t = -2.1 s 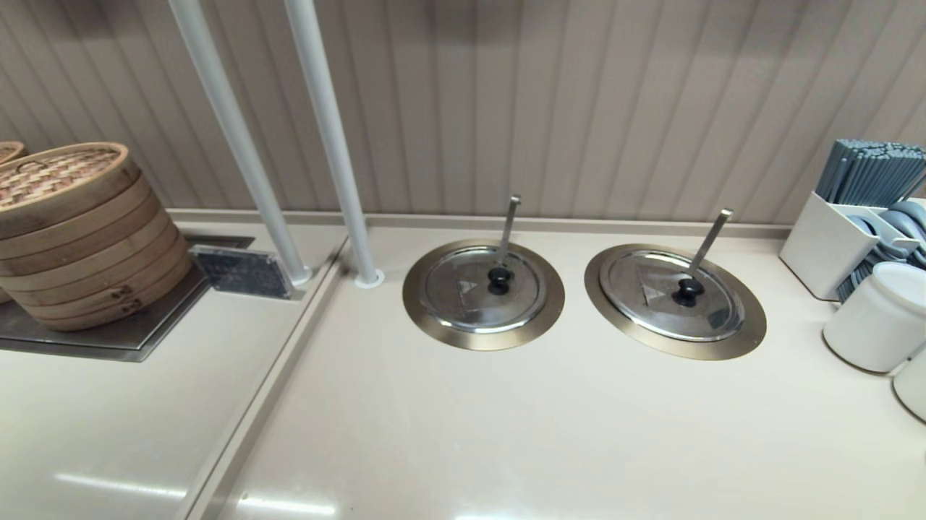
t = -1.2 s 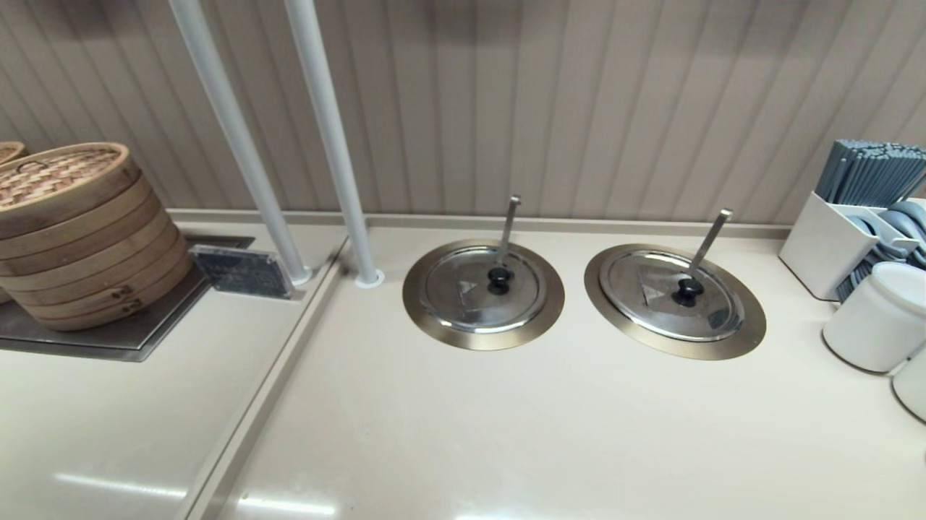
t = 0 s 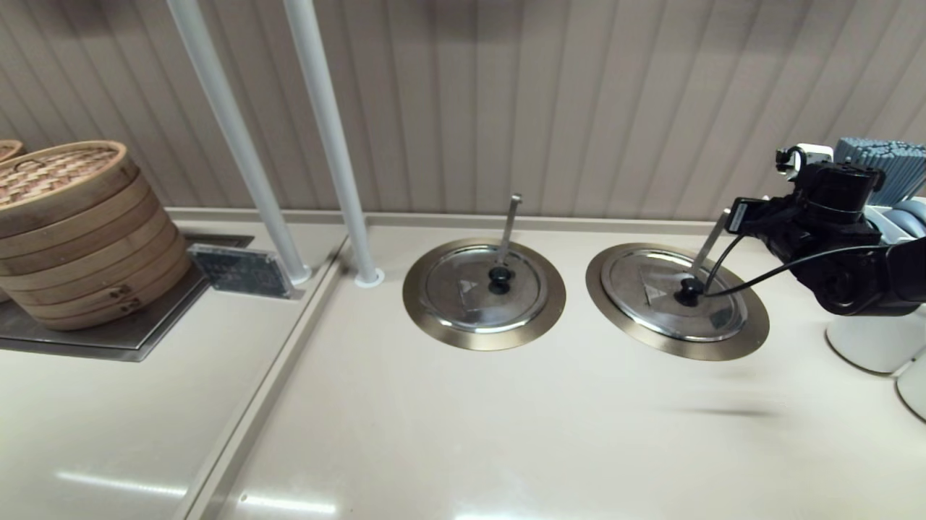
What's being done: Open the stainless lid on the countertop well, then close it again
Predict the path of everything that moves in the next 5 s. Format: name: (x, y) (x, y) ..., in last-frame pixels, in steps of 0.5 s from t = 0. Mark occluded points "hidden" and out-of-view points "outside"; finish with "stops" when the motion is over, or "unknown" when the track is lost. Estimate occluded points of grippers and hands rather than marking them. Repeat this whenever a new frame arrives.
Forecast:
robot's right gripper: (756, 207) (729, 240) (715, 237) (698, 252) (691, 261) (689, 272) (686, 275) (690, 275) (687, 281) (679, 280) (679, 274)

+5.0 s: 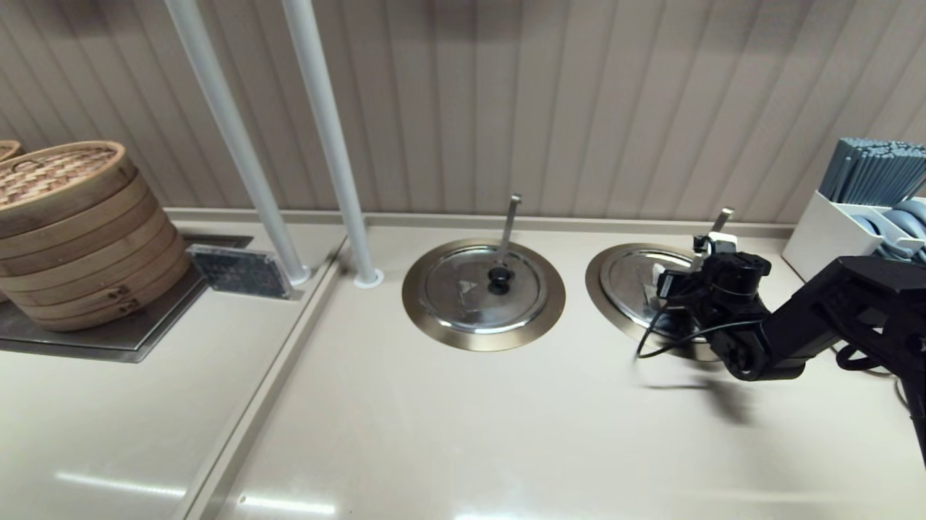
hinged stainless lid with black knob: (673, 293) (673, 291) (671, 287) (661, 283) (650, 282) (643, 284) (636, 286) stops
robot's right gripper: (679, 274) (680, 264) (680, 258) (660, 257) (640, 256) (621, 259) (612, 247) (671, 226) (724, 237) (716, 247) (708, 239)

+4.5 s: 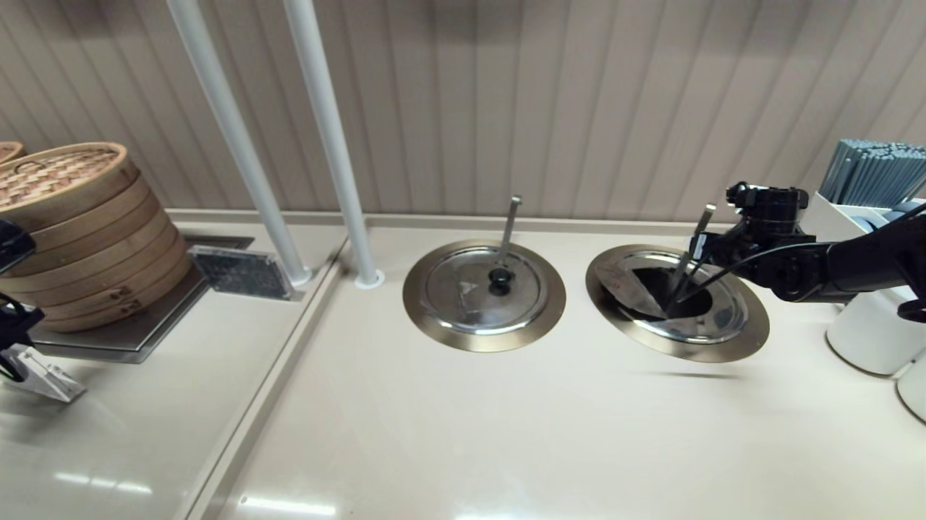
steel ladle: (686, 260) (686, 260) (686, 260) (687, 261) (689, 262) (689, 258) (688, 251) (686, 245) (688, 245) (690, 244) (704, 249)
robot's right gripper: (715, 246) (707, 240) (693, 248) (687, 253) (694, 249) (704, 242) (705, 227) (703, 217) (721, 237) (709, 218) (716, 223)

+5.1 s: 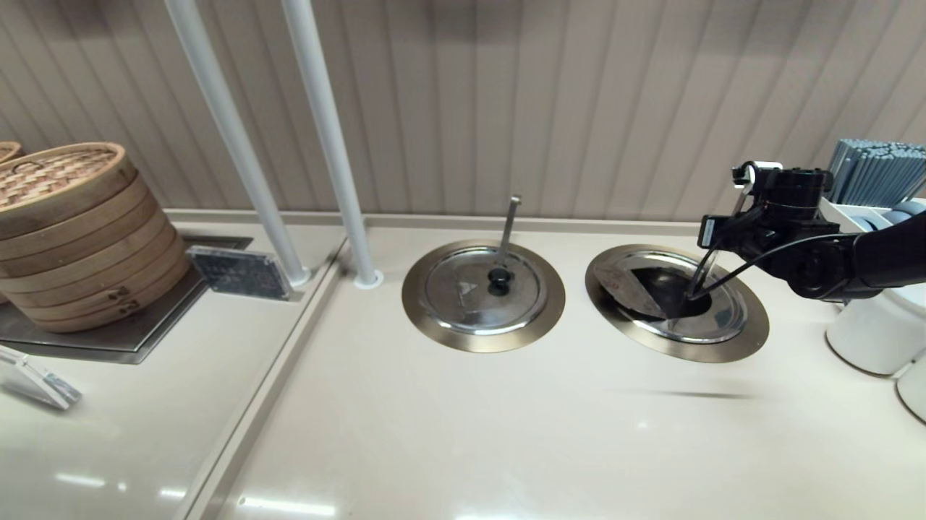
steel ladle: (710, 253) (698, 244) (709, 254) (698, 250) (701, 248) (706, 253) (694, 256) stops
robot's right gripper: (720, 225) (705, 217) (719, 234) (708, 227) (713, 235) (714, 229) (710, 233) (704, 247) stops

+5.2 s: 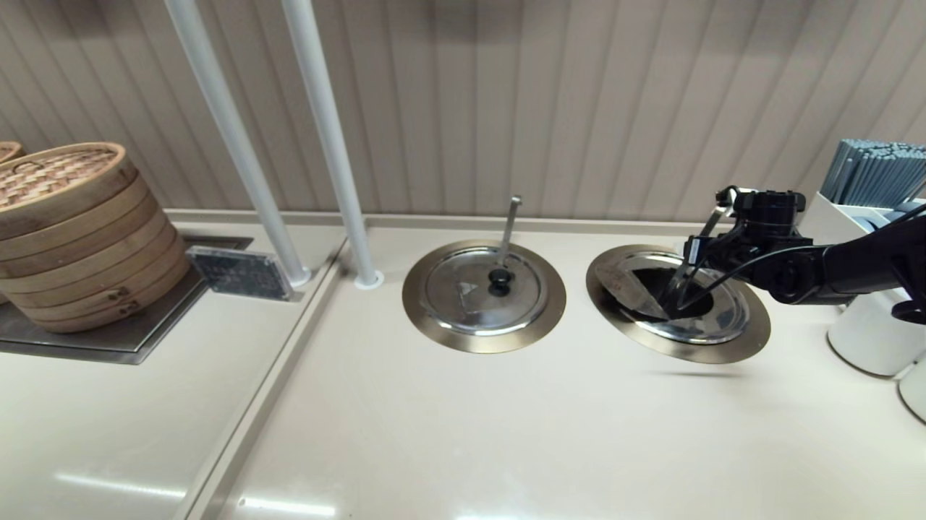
hinged stainless lid with black knob: (632, 287) (632, 287) (632, 287) (632, 287) (632, 287) (632, 287) (636, 286) (643, 284) (657, 283) (671, 294) (674, 296)
robot's right gripper: (705, 247) (701, 244) (666, 278) (640, 289) (633, 301) (639, 300) (656, 279) (687, 259) (722, 245) (737, 224) (769, 229)

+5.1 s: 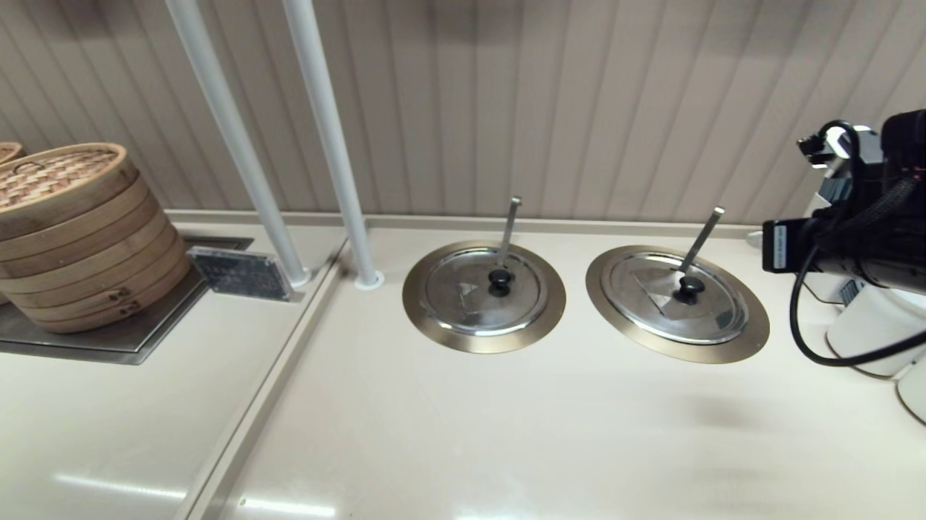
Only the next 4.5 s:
robot's right gripper: (780, 238) outside outside outside outside outside stops

